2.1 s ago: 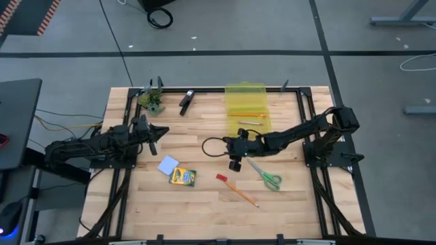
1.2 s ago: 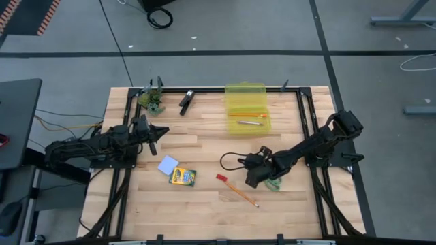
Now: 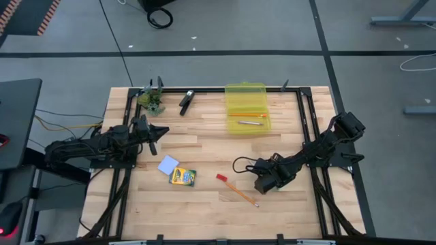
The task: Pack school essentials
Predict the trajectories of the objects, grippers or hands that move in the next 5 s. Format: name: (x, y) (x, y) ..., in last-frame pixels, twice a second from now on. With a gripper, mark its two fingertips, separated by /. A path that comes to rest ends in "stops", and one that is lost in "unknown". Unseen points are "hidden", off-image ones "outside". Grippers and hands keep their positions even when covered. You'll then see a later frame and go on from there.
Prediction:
green-handled scissors: (266, 176) (266, 176) (267, 177) (267, 177) (266, 174) (262, 162) (253, 143) (249, 126) (250, 120) (252, 122) (253, 124)
robot's right gripper: (261, 178)/(266, 170) (266, 183)/(270, 176) (266, 181)/(269, 177) (265, 180)/(268, 175) (265, 179)/(267, 174) (260, 167)/(263, 161) (248, 147)/(249, 142) (247, 129)/(248, 124) (248, 122)/(249, 117) (251, 127)/(251, 122) (253, 130)/(253, 125)

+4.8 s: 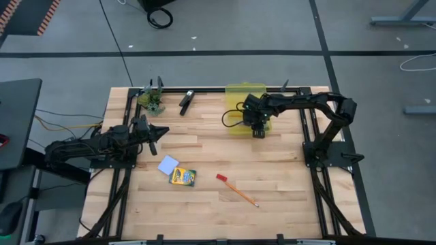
robot's right gripper: (252, 129)/(252, 124) (253, 130)/(253, 125) (253, 129)/(253, 122) (252, 124)/(253, 116) (251, 120)/(252, 113) (247, 121)/(248, 112) (241, 137)/(243, 128) (235, 150)/(237, 140) (230, 161)/(233, 152) (227, 175)/(230, 166) (230, 187)/(234, 178)

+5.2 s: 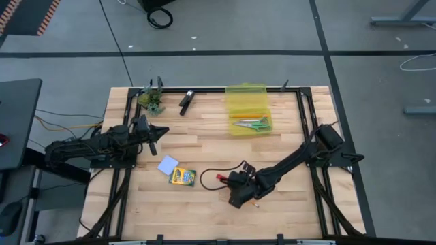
robot's right gripper: (231, 189)/(235, 181) (231, 189)/(234, 182) (232, 191)/(236, 184) (234, 192)/(236, 187) (236, 192)/(237, 190) (236, 192)/(237, 190) (236, 192)/(237, 191) (232, 190)/(233, 189) (228, 184)/(229, 182) (226, 176)/(227, 174) (227, 162)/(227, 160)

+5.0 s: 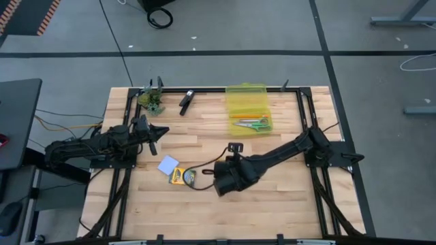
robot's right gripper: (227, 162)/(227, 160) (229, 144)/(229, 142) (230, 130)/(230, 128) (234, 120)/(233, 118) (237, 118)/(237, 116) (239, 115)/(239, 113) (245, 119)/(245, 117) (243, 119)/(243, 118) (244, 117)/(244, 115) stops

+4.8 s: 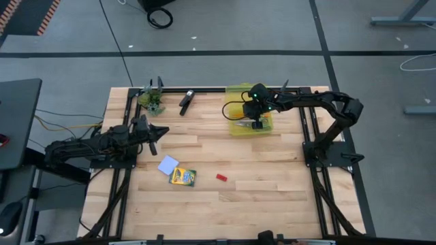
robot's right gripper: (244, 116)/(244, 113) (242, 116)/(242, 113) (227, 114)/(228, 111) (219, 126)/(220, 119) (214, 140)/(215, 132) (214, 149)/(215, 141) (213, 155)/(215, 147) (214, 160)/(215, 152) (216, 163)/(218, 155) (221, 163)/(223, 154) (222, 163)/(223, 155)

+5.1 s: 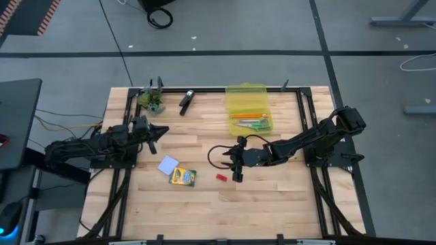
robot's left gripper: (168, 127)/(169, 128) (172, 145)/(172, 147) (173, 158)/(171, 166) (175, 162)/(173, 174) (177, 164)/(176, 178) (177, 167)/(175, 182) (180, 165)/(178, 182) stops

